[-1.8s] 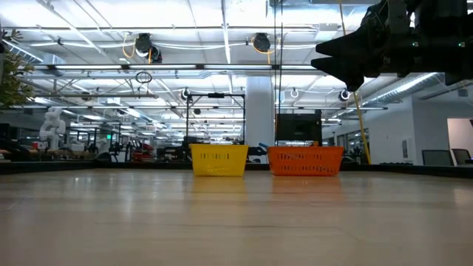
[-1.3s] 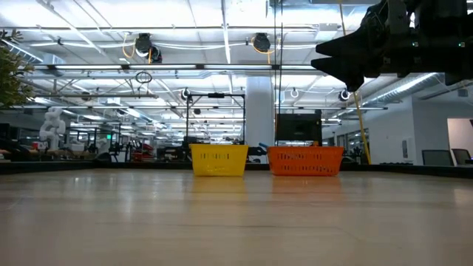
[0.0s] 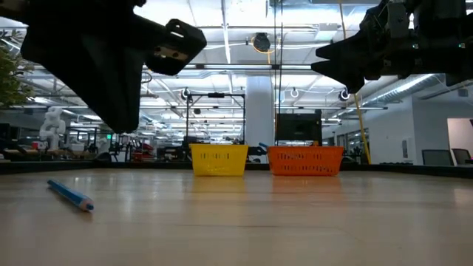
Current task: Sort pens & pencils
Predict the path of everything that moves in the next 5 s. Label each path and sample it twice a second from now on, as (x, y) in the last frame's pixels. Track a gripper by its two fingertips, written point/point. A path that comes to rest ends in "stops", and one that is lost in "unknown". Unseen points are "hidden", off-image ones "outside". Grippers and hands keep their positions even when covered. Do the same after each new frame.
blue pencil: (70, 195) (70, 195) (70, 195) (70, 195) (70, 195) (70, 195) (70, 195) (44, 193) (89, 166) (199, 37) (235, 47)
robot's left gripper: (124, 121)/(120, 121) (128, 167)/(57, 172) (116, 202)/(47, 209) (90, 208)/(57, 212) (89, 210)/(56, 215) (101, 207)/(68, 211) (103, 206)/(71, 210) (90, 206)/(86, 207) (129, 149)/(129, 149) outside outside

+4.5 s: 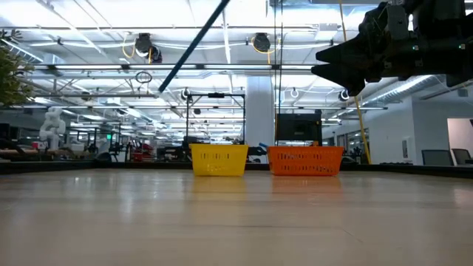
blue pencil: (199, 37) (235, 47) (221, 46) (219, 47) (220, 47) (220, 46) (259, 37) (321, 62) (316, 78) (305, 109) (305, 123)
robot's left gripper: outside outside outside outside outside outside (215, 10)/outside (178, 17)/(175, 5) (178, 14)/(175, 2) stops
robot's right gripper: (317, 56)/(313, 67) (318, 56)/(313, 68) (326, 55)/(317, 67) (261, 67)/(258, 74) (225, 75)/(227, 84) (219, 82)/(220, 83) (253, 70)/(253, 71) (314, 79)/(314, 79) (315, 91)/(316, 92) (309, 119)/(310, 119) (313, 136)/(315, 135)

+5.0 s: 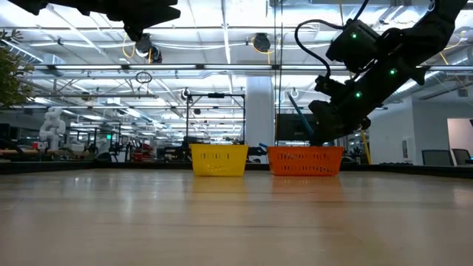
robot's left gripper: (179, 13)/(175, 0) (177, 20)/(174, 8) (178, 29)/(177, 19) (159, 60)/(159, 60) (134, 77)/(134, 77) (115, 72)/(115, 72) (112, 70)/(112, 70) (115, 83)/(113, 82) (116, 77)/(115, 77) stops
robot's right gripper: (313, 136)/(315, 135) (310, 127)/(315, 126) (297, 71)/(298, 73) (298, 73)/(298, 73) (299, 76)/(299, 76) (299, 76)/(300, 76) (304, 70)/(304, 70) (348, 66)/(348, 66) (380, 93)/(380, 93) (375, 98)/(375, 98) (375, 99)/(375, 99)

